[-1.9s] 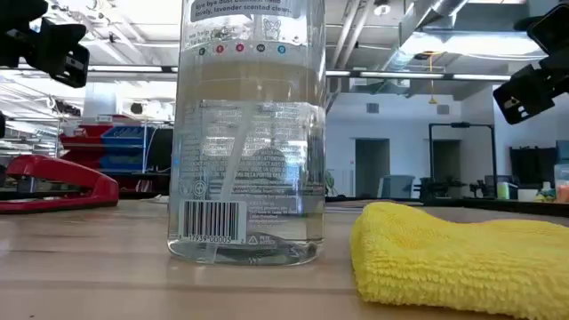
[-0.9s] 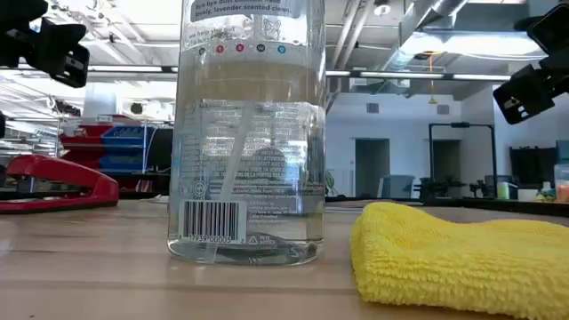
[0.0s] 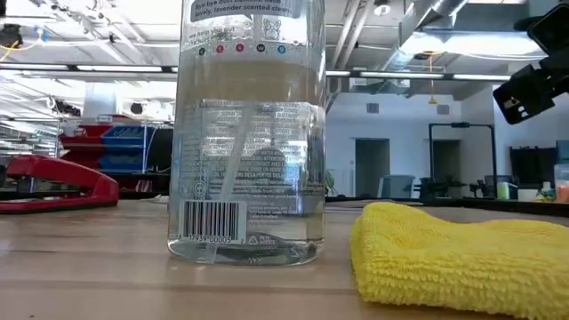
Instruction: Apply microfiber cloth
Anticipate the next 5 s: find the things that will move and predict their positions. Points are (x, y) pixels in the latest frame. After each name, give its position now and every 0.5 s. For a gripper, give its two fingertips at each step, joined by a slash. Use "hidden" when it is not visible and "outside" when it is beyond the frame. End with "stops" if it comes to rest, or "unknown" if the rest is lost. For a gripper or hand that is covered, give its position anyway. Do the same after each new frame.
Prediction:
clear spray bottle: (248, 124) (248, 124) (252, 124) (256, 123) (332, 100) (353, 82) (346, 82) (344, 82) (391, 75) (483, 57) (552, 39)
right gripper: (500, 89)/(528, 31) (500, 89)/(528, 31) (500, 89)/(528, 31) (500, 89)/(528, 31) (496, 66)/(517, 18) (480, 37)/(481, 2) (397, 17)/(410, 0) (342, 7)/(362, 0) (342, 5)/(365, 0) outside outside

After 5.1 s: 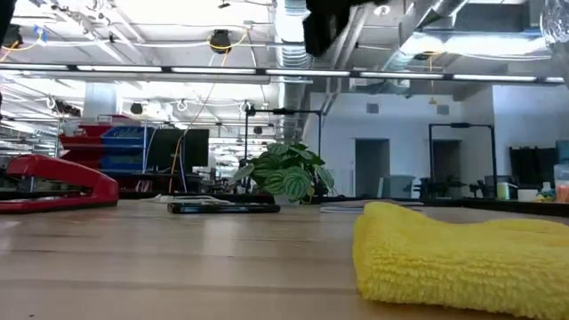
clear spray bottle: (565, 36) (565, 32) (563, 31) (565, 20) (541, 51) (508, 92) (496, 117) (515, 116) stops
yellow microfiber cloth: (476, 260) (476, 260) (476, 260) (422, 255) (348, 248) (272, 241) (227, 236) stops
left gripper: (317, 55)/(336, 37) (308, 201)/(320, 208) (310, 107)/(332, 90) (342, 194)/(361, 196) (305, 158)/(331, 168) (249, 75)/(286, 89) (221, 37)/(259, 46) (236, 67)/(256, 57) (226, 118)/(244, 105) (151, 142)/(158, 146) (138, 185)/(147, 191)
right gripper: outside outside outside outside outside outside (450, 27)/(447, 9) outside outside (315, 113)/(293, 78) (312, 175)/(270, 154)

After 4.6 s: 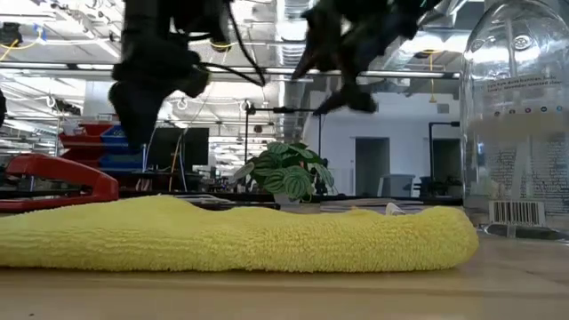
black smartphone: (224, 208) (224, 208) (224, 208) (230, 208) (235, 207) (241, 207) (256, 196) (278, 146) (286, 98) (285, 85) (293, 73)
left gripper: (133, 145)/(137, 154) (139, 195)/(149, 201) (146, 204)/(157, 208) (151, 201)/(163, 206) (157, 198)/(168, 204) (167, 202)/(177, 207) (188, 203)/(200, 209) (184, 141)/(220, 133) (213, 93)/(248, 74) (267, 92)/(285, 72) (285, 90)/(306, 68)
right gripper: (315, 113)/(293, 78) (311, 190)/(265, 173) (274, 205)/(247, 176) (283, 199)/(253, 169) (292, 193)/(258, 161) (295, 201)/(260, 176) (272, 204)/(248, 170) (287, 151)/(276, 129) (301, 97)/(297, 86) (302, 84)/(295, 71) (324, 63)/(315, 43)

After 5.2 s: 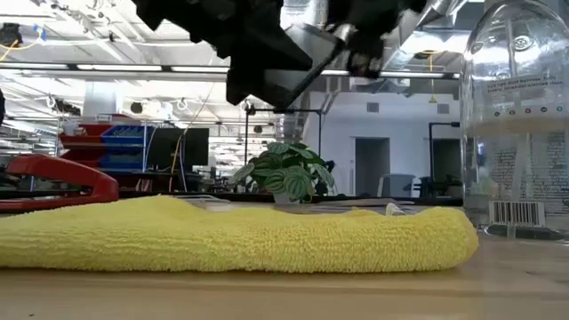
clear spray bottle: (518, 116) (518, 116) (518, 116) (518, 116) (518, 116) (518, 116) (525, 116) (536, 116) (543, 116) stops
yellow microfiber cloth: (227, 236) (227, 236) (227, 236) (227, 236) (227, 236) (214, 229) (206, 224) stops
black smartphone: (297, 66) (285, 58) (314, 14) (357, 20) (305, 73) (298, 158) (296, 90) (308, 37) (313, 32) (308, 32) (307, 32)
left gripper: (289, 89)/(312, 64) (291, 76)/(308, 60) (316, 20)/(333, 9) (352, 22)/(365, 13) (307, 74)/(326, 71) (293, 153)/(320, 154) (294, 90)/(317, 96) (309, 36)/(327, 41) (313, 30)/(329, 31) (308, 31)/(324, 32) (307, 31)/(323, 33)
right gripper: (338, 50)/(327, 25) outside outside (458, 20)/(485, 2) (462, 25)/(489, 4) (467, 27)/(493, 4) (464, 13)/(490, 7) (467, 9)/(490, 16) (472, 13)/(493, 21) (474, 10)/(494, 17) (475, 4)/(497, 13)

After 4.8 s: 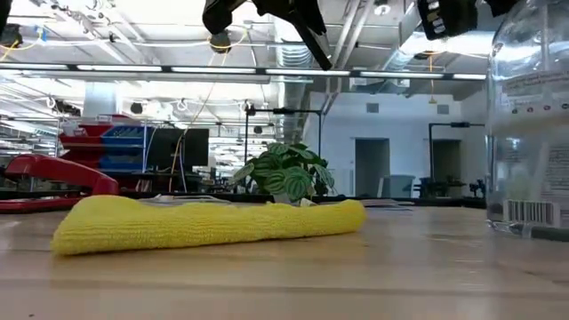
clear spray bottle: (541, 116) (541, 114) (541, 114) (529, 114) (509, 114) (486, 116) (486, 116) (507, 115) (529, 114) (533, 114) (539, 114)
black smartphone: (307, 32) (309, 32) (311, 16) (313, 4) (293, 5) (288, 7) (282, 9) (277, 7) (273, 6) stops
left gripper: (307, 31)/(323, 33) (308, 31)/(325, 33) (310, 13)/(326, 13) outside outside (288, 2)/(301, 12) (284, 2)/(299, 12) outside outside outside outside
right gripper: (475, 4)/(497, 13) outside (462, 0)/(483, 9) (455, 2)/(477, 7) (449, 9)/(471, 0) (440, 16)/(502, 4) (440, 9)/(498, 0) outside outside outside outside

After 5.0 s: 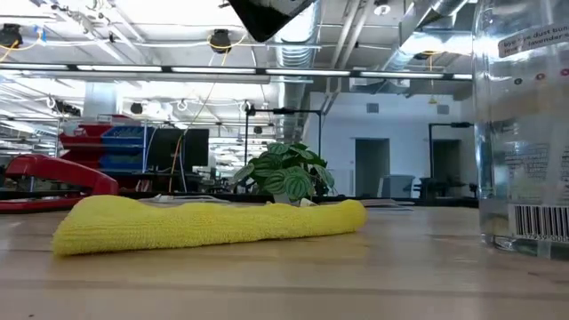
clear spray bottle: (539, 114) (539, 114) (536, 114) (535, 114) (536, 114) (544, 114) (524, 111) (517, 108) (521, 111) (525, 114) (517, 112)
black smartphone: (270, 4) (291, 2) (298, 1) (301, 1) (300, 2) (293, 1) (277, 2) (272, 2) (268, 1) stops

